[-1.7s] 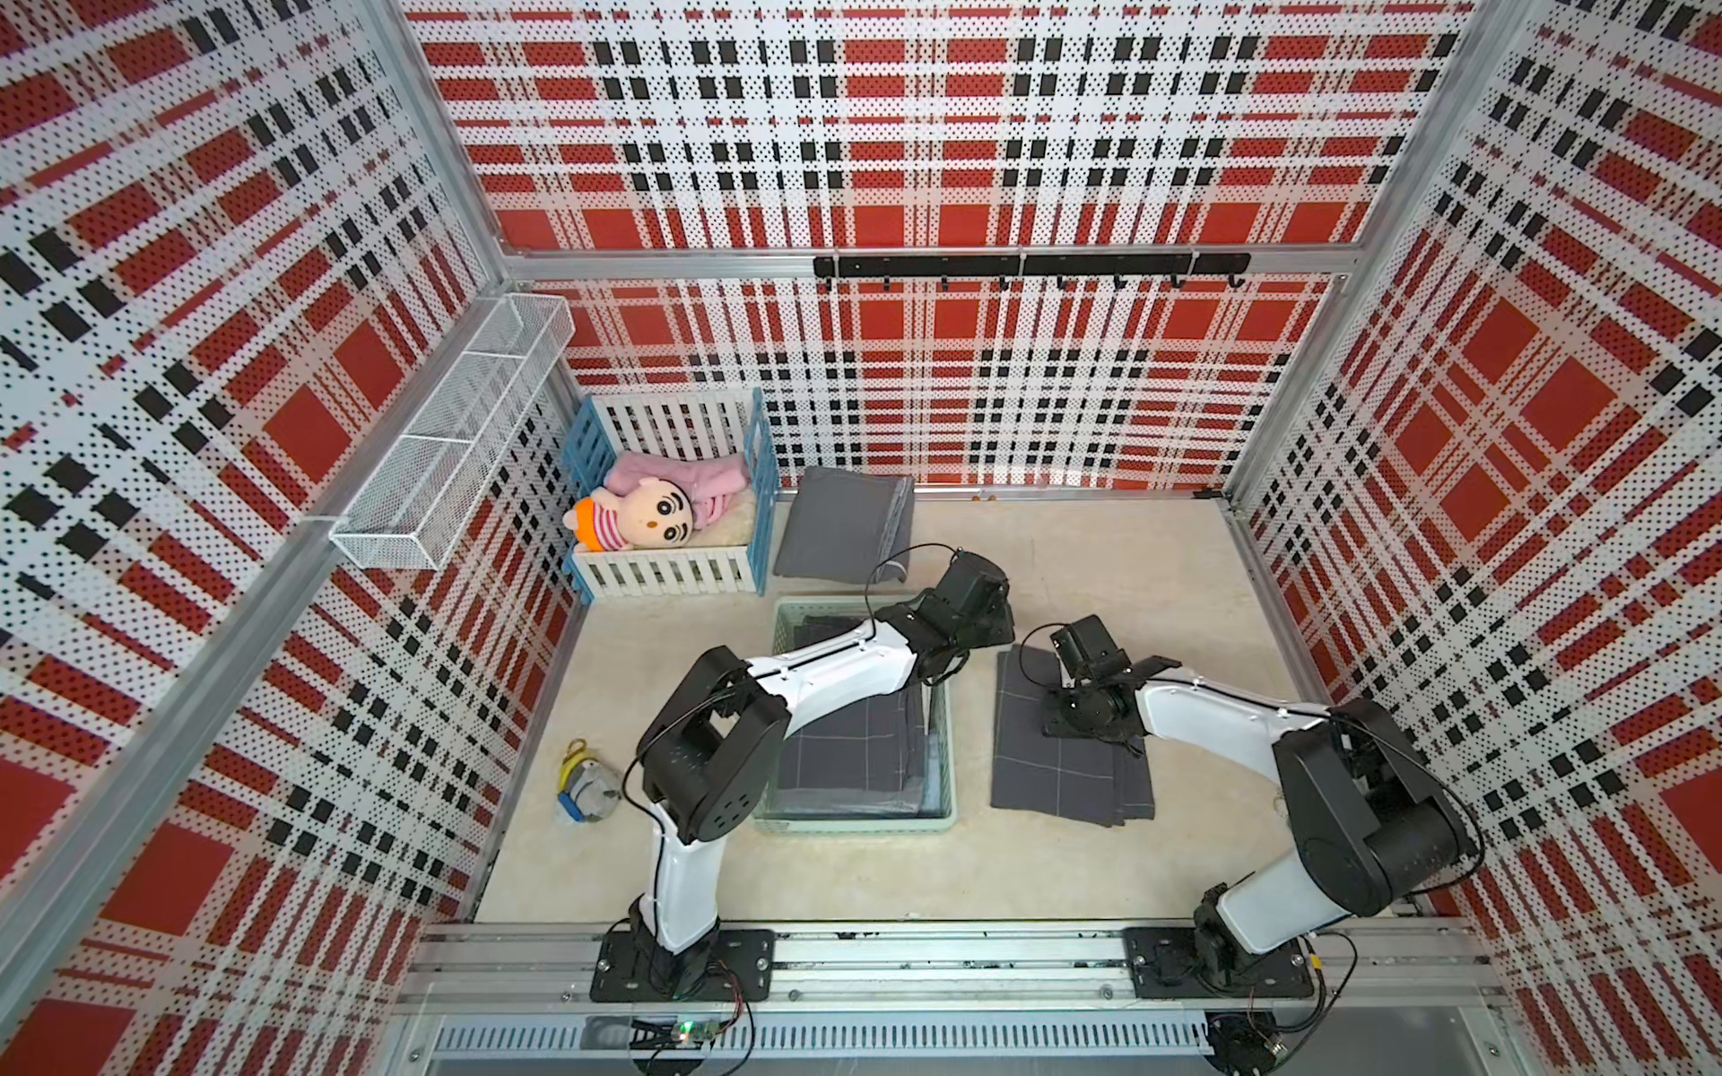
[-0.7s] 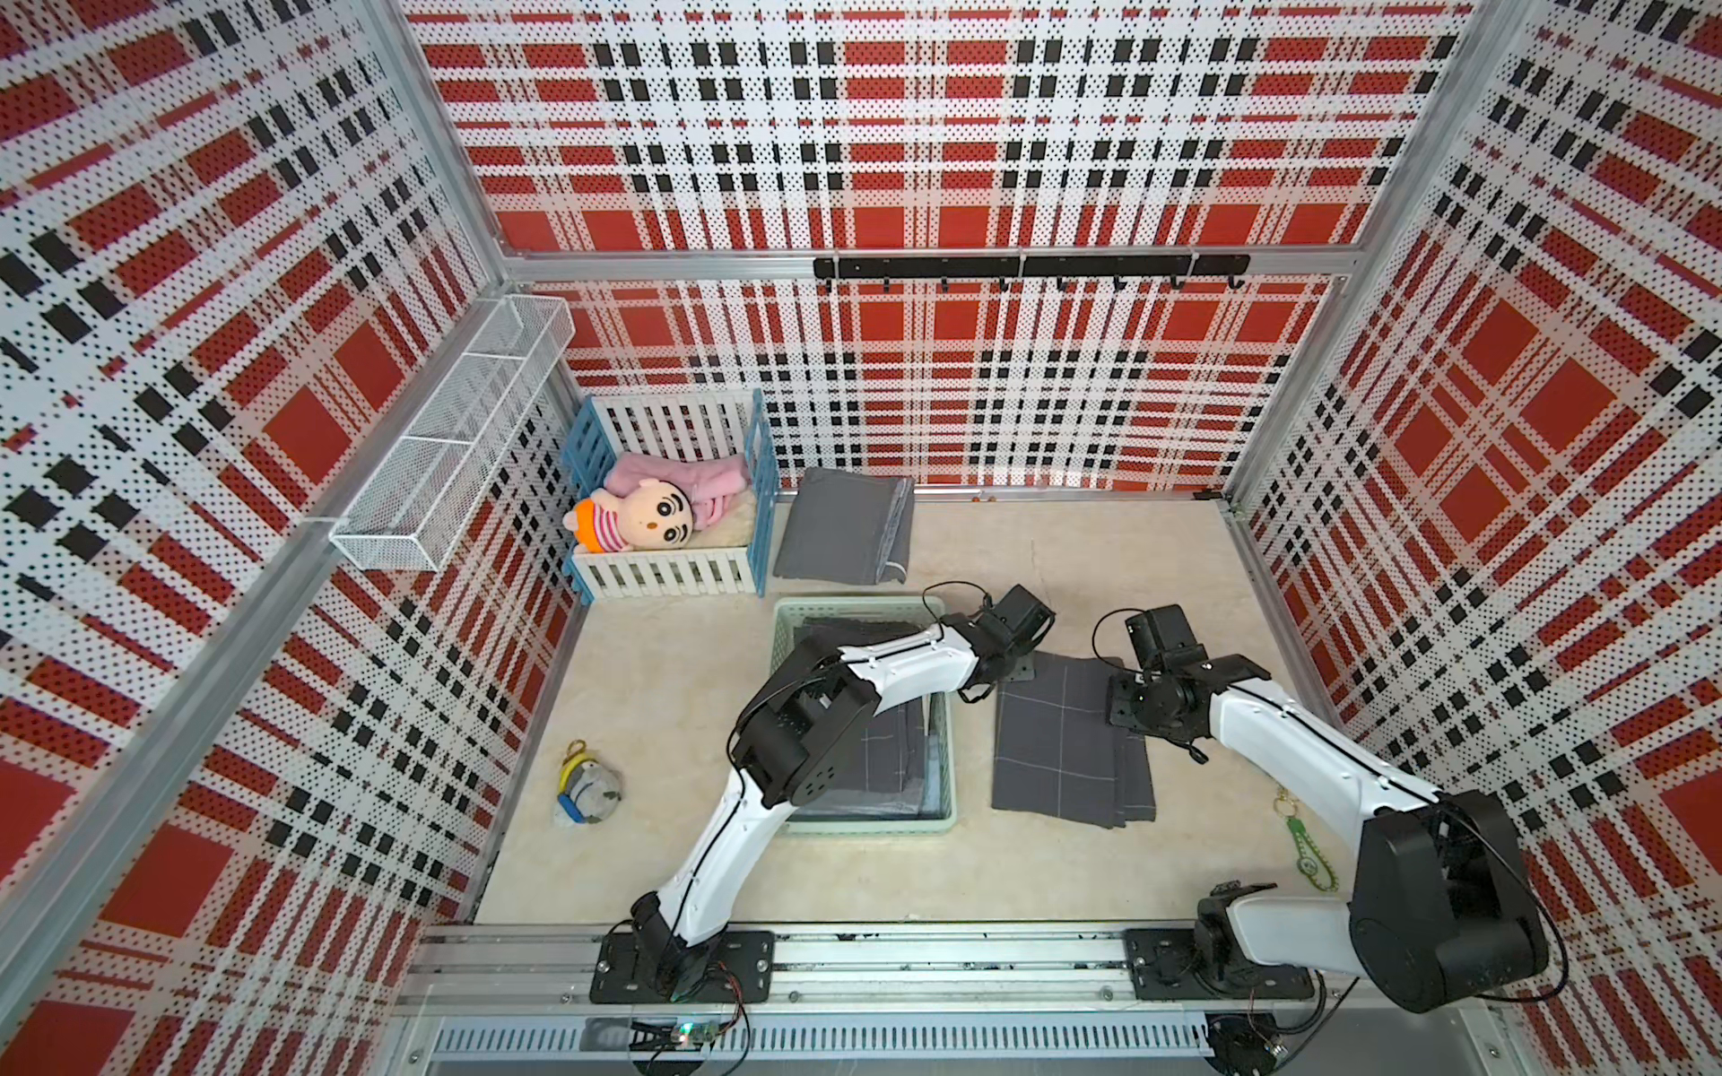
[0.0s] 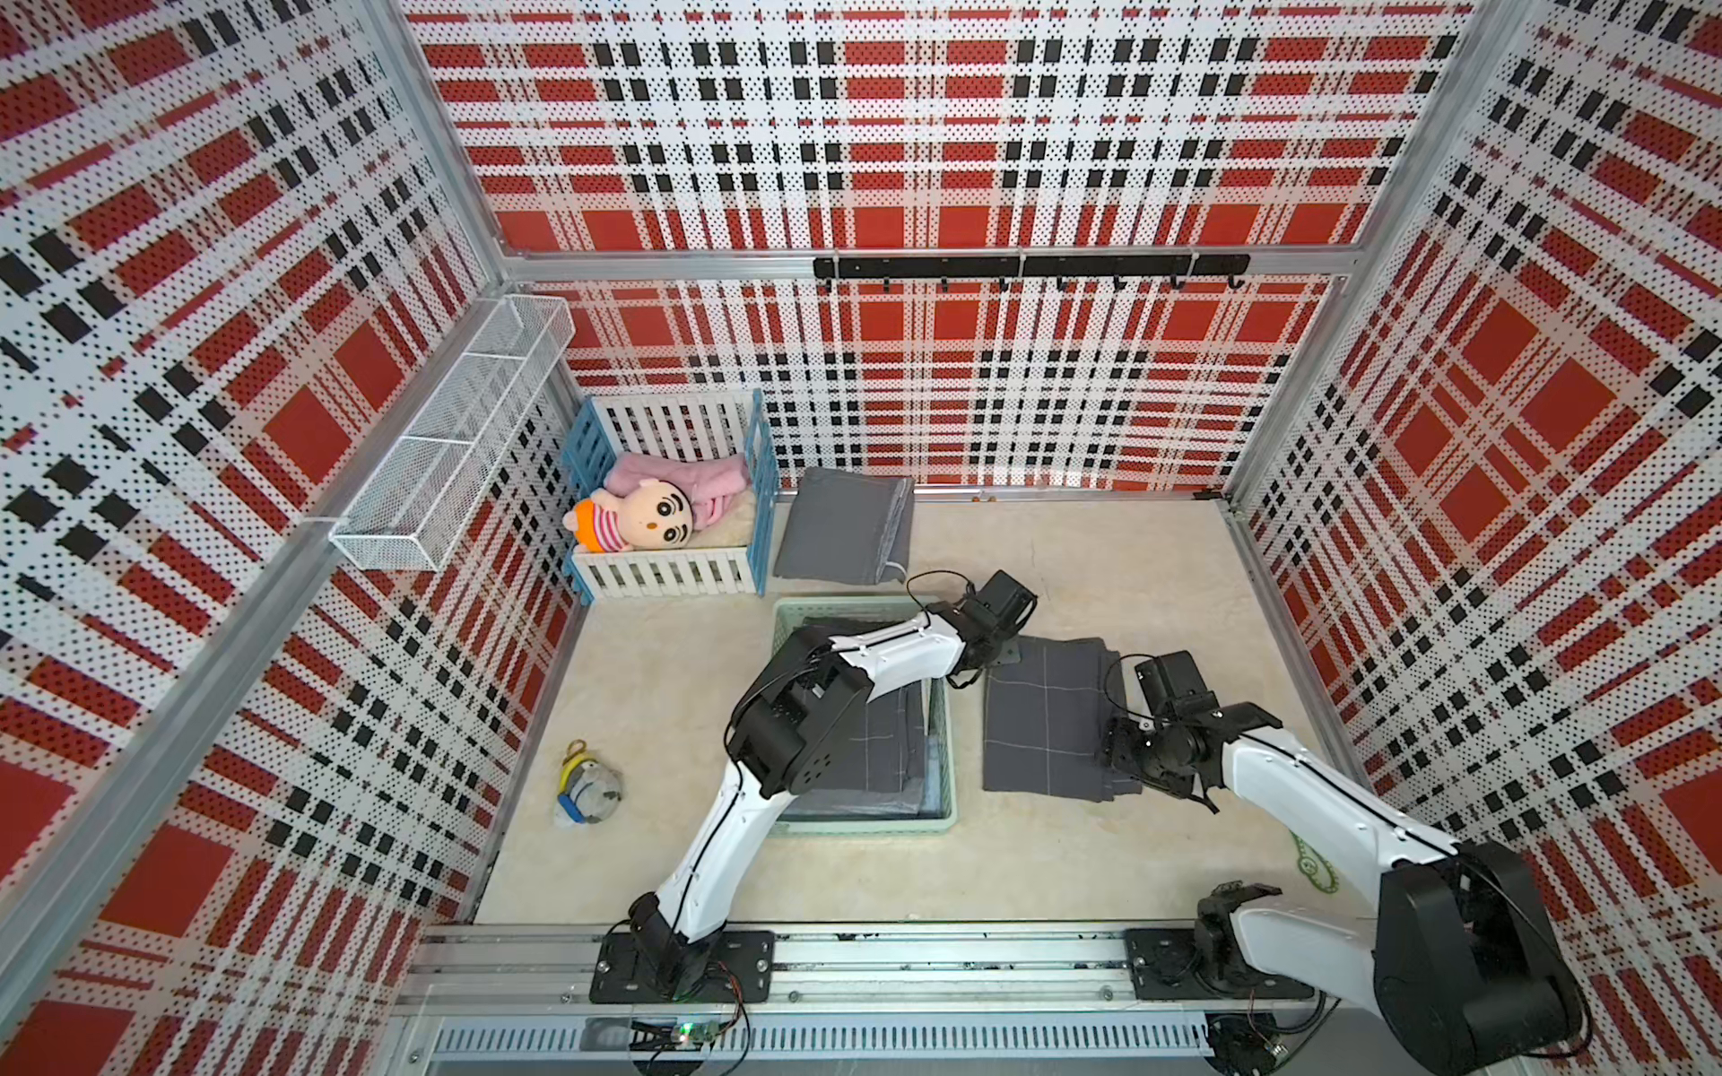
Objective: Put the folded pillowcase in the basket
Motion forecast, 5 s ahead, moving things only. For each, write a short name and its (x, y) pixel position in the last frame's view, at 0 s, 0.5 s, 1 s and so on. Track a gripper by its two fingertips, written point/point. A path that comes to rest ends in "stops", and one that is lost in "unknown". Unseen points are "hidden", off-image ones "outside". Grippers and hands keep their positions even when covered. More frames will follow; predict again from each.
dark checked folded pillowcase: (1055, 716) (1055, 716) (1038, 678) (919, 677) (856, 699) (851, 702) (850, 702) (891, 701) (960, 697) (1027, 685) (1035, 682)
light green plastic basket: (858, 716) (858, 716) (858, 716) (858, 716) (858, 716) (858, 716) (858, 716) (902, 713) (977, 706) (1043, 691) (1049, 689)
robot's left gripper: (992, 645)/(994, 645) (991, 643)/(992, 643) (1042, 602)/(1043, 602) (890, 586)/(891, 585) (804, 611)/(805, 610) (786, 637)/(806, 631) (750, 615)/(792, 602) (740, 671)/(779, 654) (769, 673)/(806, 660) (813, 614)/(847, 604) (830, 555)/(848, 548)
robot's right gripper: (1098, 756)/(1143, 773) (1107, 766)/(1117, 770) (1094, 698)/(1095, 699) (970, 688)/(971, 689) (899, 722)/(900, 722) (894, 736)/(918, 734) (922, 705)/(955, 699) (950, 710)/(951, 710) (1068, 709)/(1071, 709) (1131, 695)/(1136, 694) (1111, 653)/(1132, 653)

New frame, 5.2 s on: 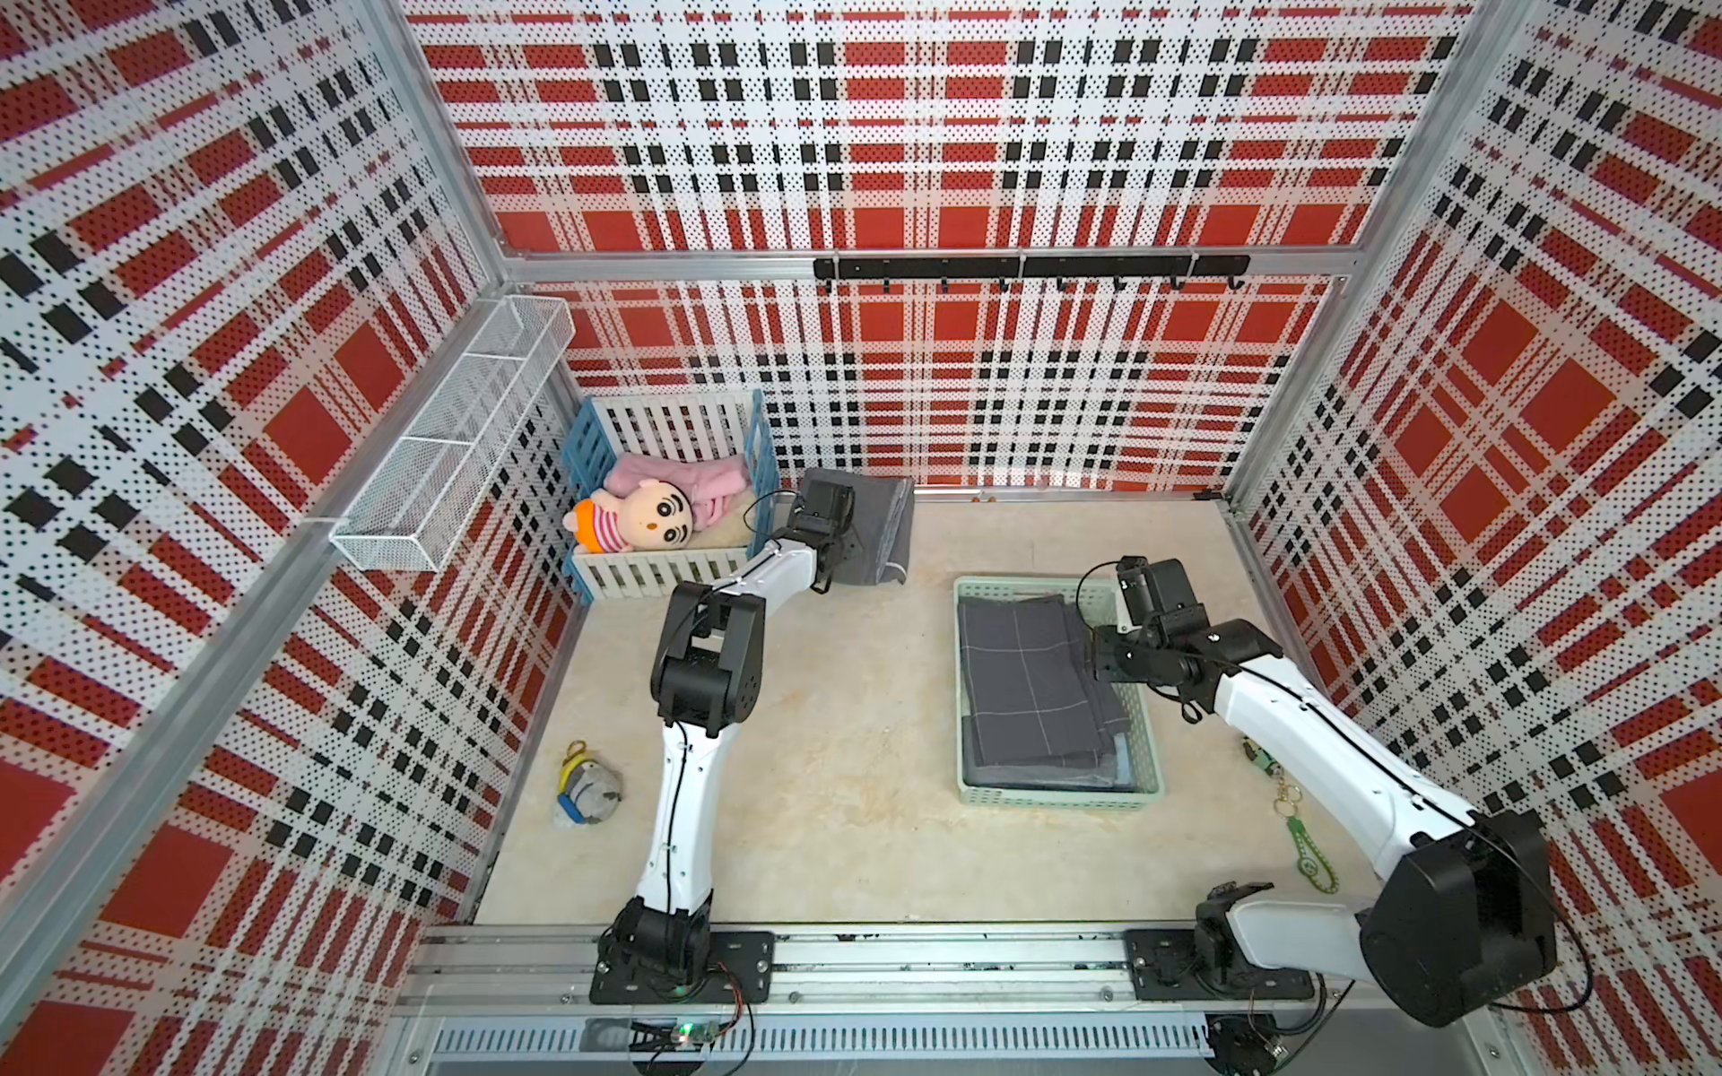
plain grey folded pillowcase: (845, 527) (852, 547) (855, 562) (855, 570) (852, 610) (848, 692) (836, 699) (810, 710) stops
robot's left gripper: (830, 545)/(845, 538) (851, 585)/(858, 581) (852, 677)/(857, 675) (865, 557)/(866, 556) (848, 643)/(848, 642) (841, 703)/(853, 693) (814, 691)/(827, 679) (759, 705)/(773, 689) (708, 698)/(728, 671) (711, 692)/(737, 660) (736, 666)/(742, 659)
robot's right gripper: (1098, 651)/(1115, 651) (1081, 638)/(1097, 638) (1060, 628)/(1071, 628) (1062, 630)/(1063, 630) (1054, 629)/(1055, 629) (996, 645)/(999, 644) (887, 700)/(901, 694) (867, 719)/(900, 707) (866, 762)/(905, 744) (866, 762)/(895, 748) (869, 759)/(884, 752)

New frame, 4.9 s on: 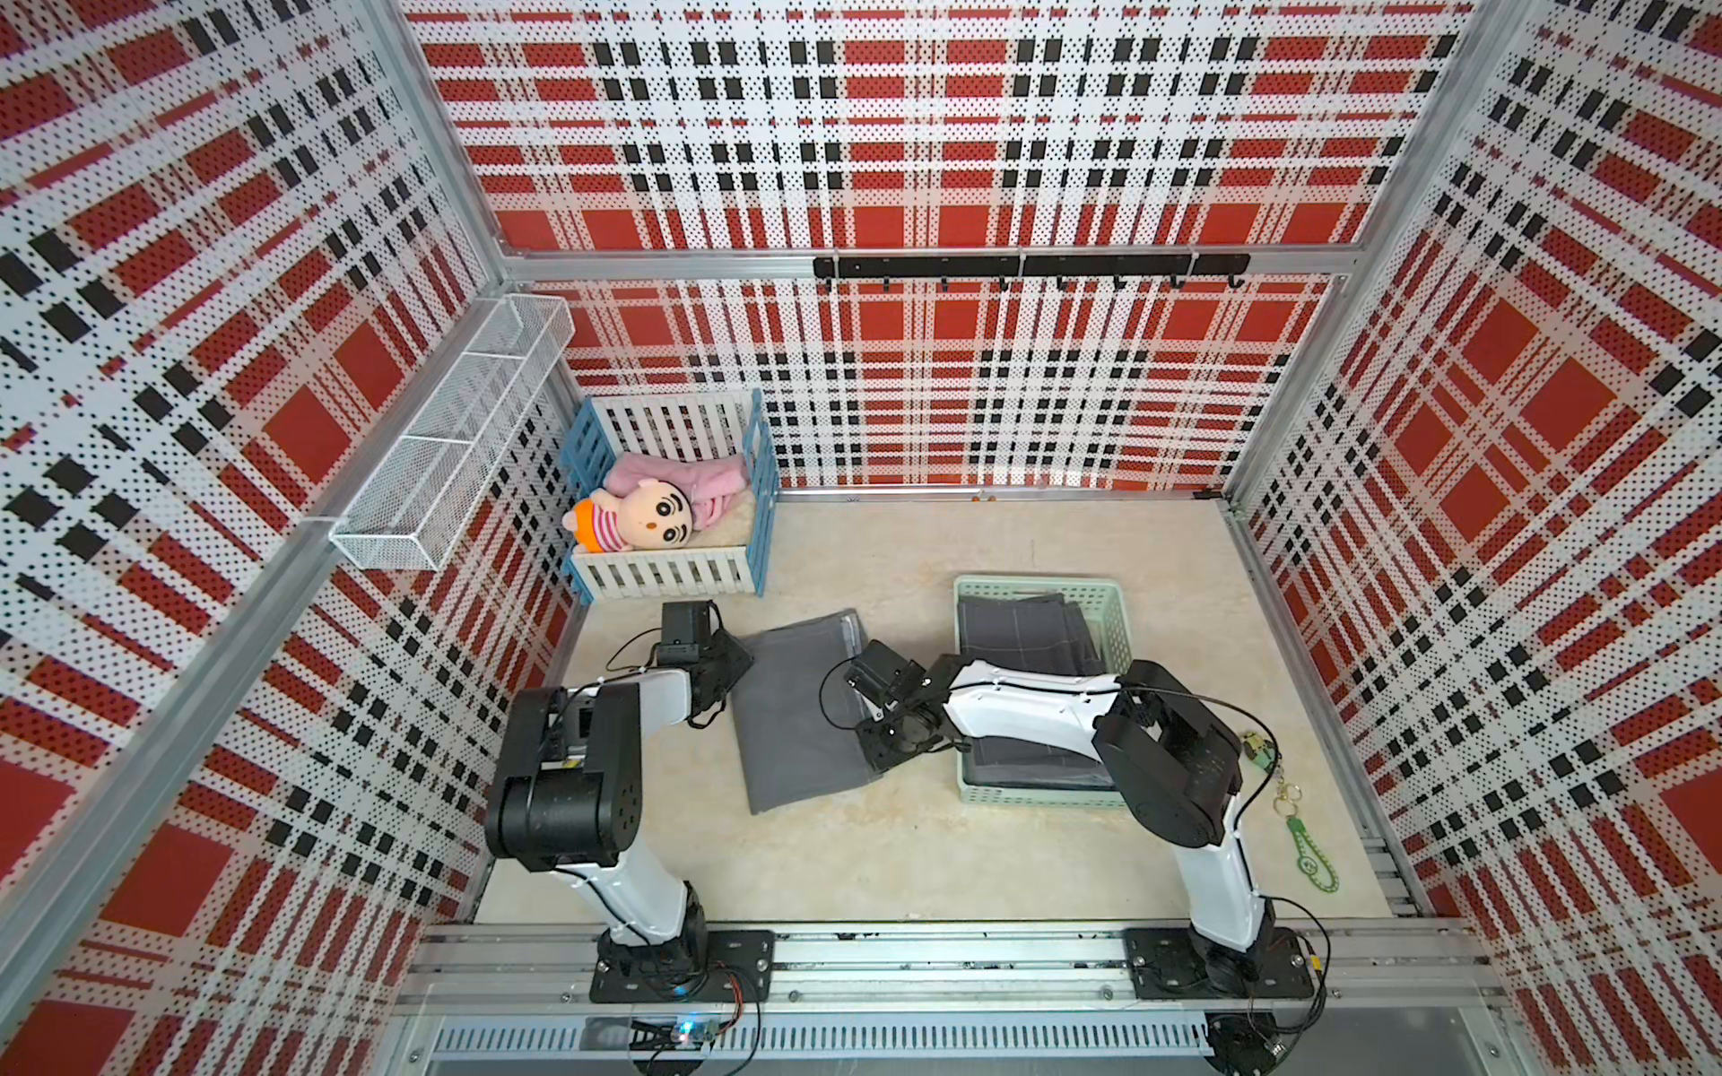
plain grey folded pillowcase: (810, 710) (815, 707) (872, 640) (1028, 652) (1045, 679) (1044, 689) (1043, 689) (1039, 691) (942, 647) (942, 629) (946, 627)
light green plastic basket: (1052, 689) (1052, 689) (1052, 689) (1052, 689) (1052, 689) (1052, 689) (1050, 689) (1041, 691) (944, 647) (944, 632) (947, 629)
robot's left gripper: (731, 670)/(744, 655) (751, 648)/(752, 648) (814, 562)/(815, 561) (971, 573)/(972, 572) (974, 611)/(985, 607) (960, 573)/(994, 565) (954, 689)/(989, 689) (949, 698)/(952, 698) (855, 662)/(858, 662) (859, 641)/(862, 641) (815, 598)/(887, 599)
robot's right gripper: (867, 760)/(888, 750) (879, 750)/(880, 749) (938, 674)/(939, 673) (1128, 694)/(1130, 694) (1107, 746)/(1127, 749) (1106, 684)/(1155, 694) (1102, 673)/(1151, 682) (1099, 672)/(1147, 680) (1090, 665)/(1138, 671) (1083, 656)/(1129, 662) (1073, 605)/(1148, 610)

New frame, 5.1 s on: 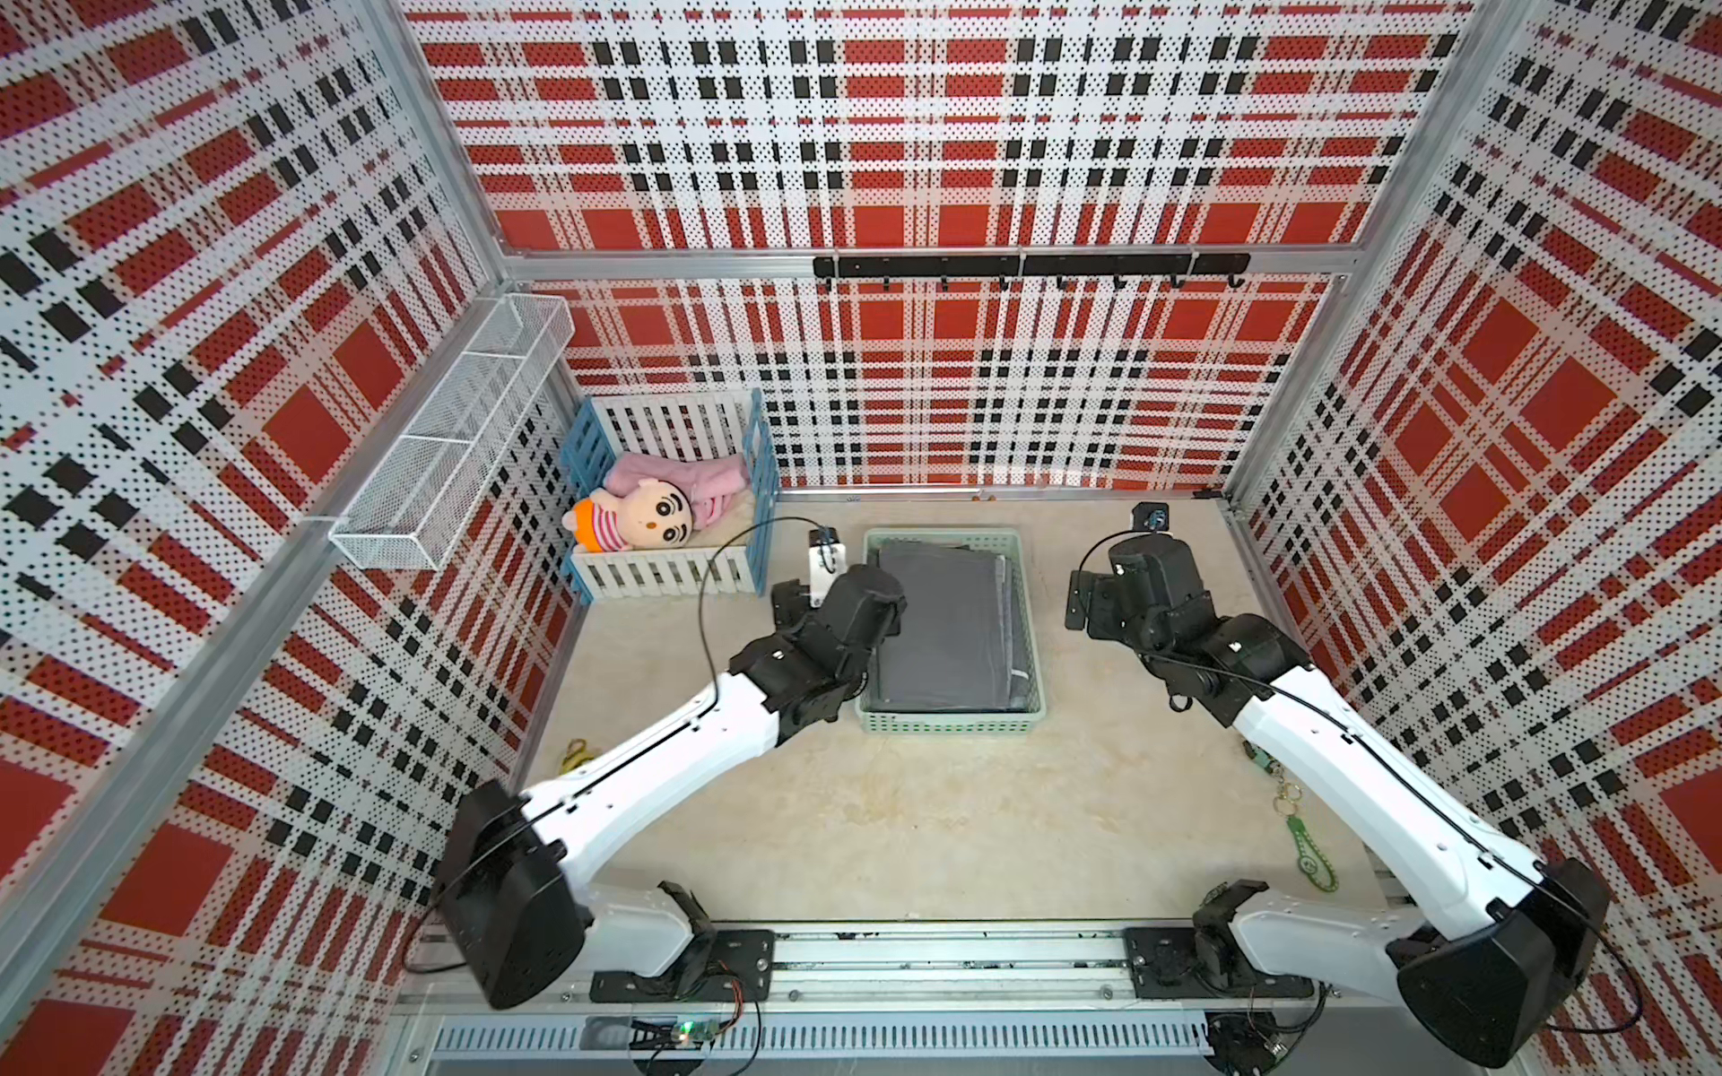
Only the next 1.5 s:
robot's left gripper: (797, 584)/(872, 580) (645, 634)/(712, 614) (641, 649)/(706, 626) (654, 637)/(721, 619)
robot's right gripper: (1079, 585)/(1156, 590) (1111, 621)/(1177, 614) (1126, 641)/(1193, 642) (1126, 627)/(1192, 629)

